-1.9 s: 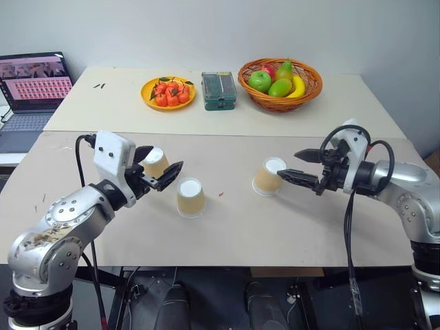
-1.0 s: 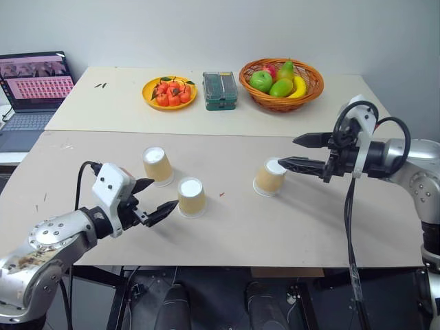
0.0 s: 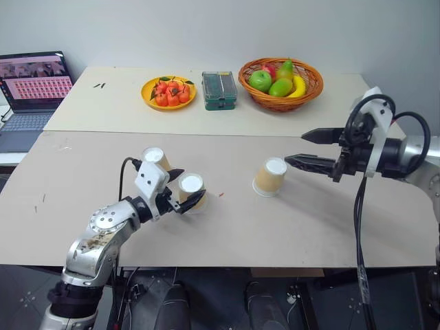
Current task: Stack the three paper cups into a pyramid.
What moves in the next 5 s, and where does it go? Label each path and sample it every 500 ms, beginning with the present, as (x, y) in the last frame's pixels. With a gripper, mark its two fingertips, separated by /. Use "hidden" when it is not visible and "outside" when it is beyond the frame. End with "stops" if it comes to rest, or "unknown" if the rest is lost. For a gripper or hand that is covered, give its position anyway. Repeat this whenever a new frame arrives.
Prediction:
tan paper cup: (192, 193) (192, 183) (221, 170) (236, 175) (237, 182) stops
tan paper cup: (157, 166) hidden (166, 164) (168, 164) (169, 164) (170, 163) (170, 162) (170, 162) (169, 158) (173, 155) (185, 154)
left gripper: (184, 170)/(206, 190) (191, 161)/(208, 177) (224, 147)/(236, 165) (242, 152)/(253, 170) (242, 160)/(254, 182) (240, 116)/(260, 141) (171, 102)/(198, 118) (128, 152)/(157, 161) (141, 148)/(167, 158) (159, 136)/(184, 147) (175, 133)/(197, 149)
right gripper: (301, 137)/(284, 159) (305, 137)/(287, 159) (310, 140)/(289, 161) (316, 140)/(293, 161) (318, 140)/(294, 160) (316, 139)/(293, 160) (307, 138)/(286, 159) (298, 139)/(284, 161) (301, 133)/(286, 157) (305, 130)/(288, 153) (305, 132)/(288, 155)

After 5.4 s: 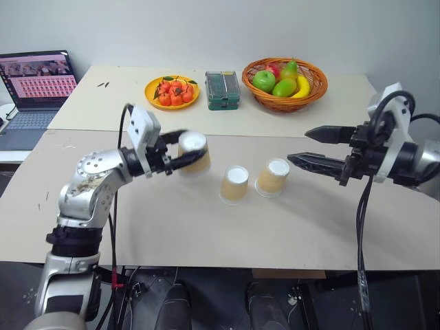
tan paper cup: (194, 153) (196, 181) (204, 182) (205, 186) stops
tan paper cup: (273, 177) (273, 177) (273, 177) (273, 177) (273, 177) (273, 177) (273, 177) (273, 177) (273, 177) (273, 177) (275, 165)
left gripper: (188, 131)/(207, 151) (197, 158)/(209, 180) (205, 161)/(218, 181) (209, 161)/(222, 184) (212, 117)/(230, 141) (199, 58)/(225, 74) (183, 42)/(213, 53) (173, 50)/(205, 60) (172, 51)/(205, 60) (170, 52)/(204, 61) (168, 78)/(200, 89)
right gripper: (305, 134)/(287, 157) (311, 132)/(292, 156) (314, 133)/(295, 157) (317, 133)/(296, 158) (319, 134)/(298, 158) (323, 145)/(302, 167) (320, 158)/(299, 175) (310, 166)/(290, 179) (298, 165)/(278, 179) (286, 163)/(266, 179) (283, 149)/(265, 165)

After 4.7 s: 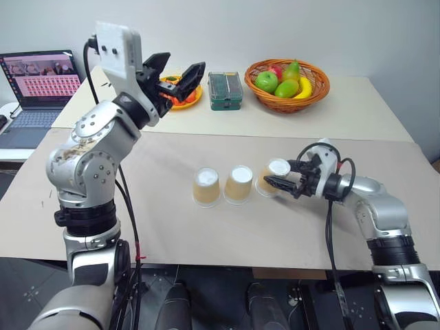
tan paper cup: (206, 188) (205, 188) (203, 188) (203, 188) (202, 188) (200, 189) (198, 189) (197, 190) (199, 190) stops
tan paper cup: (273, 177) (277, 156) (280, 135) (254, 129) (226, 148) (210, 153) (214, 158) (217, 163) (218, 164) stops
left gripper: (170, 53)/(206, 62) (166, 95)/(196, 107) (162, 137)/(187, 152) (164, 156)/(188, 175) (174, 175)/(196, 200) (175, 176)/(196, 202) (175, 174)/(196, 200) (175, 173)/(197, 199) (174, 171)/(196, 195) (175, 170)/(196, 194) (168, 162)/(190, 184)
right gripper: (282, 162)/(263, 177) (284, 140)/(266, 156) (287, 118)/(269, 135) (259, 109)/(241, 130) (226, 126)/(213, 148) (210, 131)/(197, 154) (213, 137)/(201, 160) (216, 142)/(205, 167) (243, 120)/(231, 143) (276, 92)/(264, 113) (309, 89)/(296, 110)

